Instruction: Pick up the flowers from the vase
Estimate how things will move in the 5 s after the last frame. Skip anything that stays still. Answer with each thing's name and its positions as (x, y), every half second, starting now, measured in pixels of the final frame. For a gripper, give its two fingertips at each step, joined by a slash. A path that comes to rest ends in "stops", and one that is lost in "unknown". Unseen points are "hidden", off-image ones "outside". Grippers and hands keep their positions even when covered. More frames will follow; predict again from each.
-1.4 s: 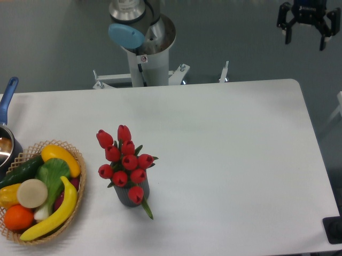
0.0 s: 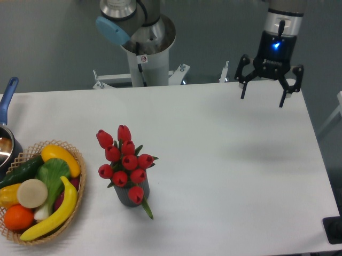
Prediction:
red tulip bouquet: (127, 168) (127, 168) (127, 168) (127, 168) (127, 168) (127, 168) (127, 168) (127, 168) (127, 168) (124, 168) (119, 164)
gripper: (278, 106)/(243, 98) (262, 118)/(227, 108) (247, 127)/(212, 114) (218, 147)/(187, 129) (191, 157)/(164, 135) (173, 160)/(149, 137) (157, 166)/(135, 141) (150, 173)/(129, 147) (141, 176)/(122, 150) (134, 180)/(116, 153) (126, 181)/(111, 156)

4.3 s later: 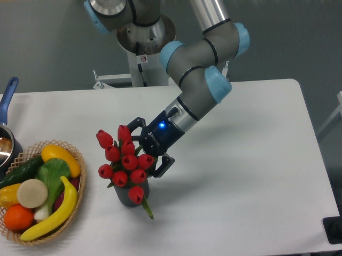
red tulip bouquet: (127, 168) (121, 165) (118, 162) (118, 161) (118, 154) (118, 136) (136, 121) (156, 107) (201, 96) (245, 96) (249, 100)
gripper: (137, 179)/(119, 152) (129, 182)/(112, 155) (123, 179)/(112, 160) (122, 175)/(114, 162) (121, 171)/(113, 158) (121, 156)/(110, 143) (116, 145)/(103, 131) (130, 138)/(114, 124) (193, 122)/(174, 111) (243, 120)/(223, 112) (243, 124)/(224, 117)

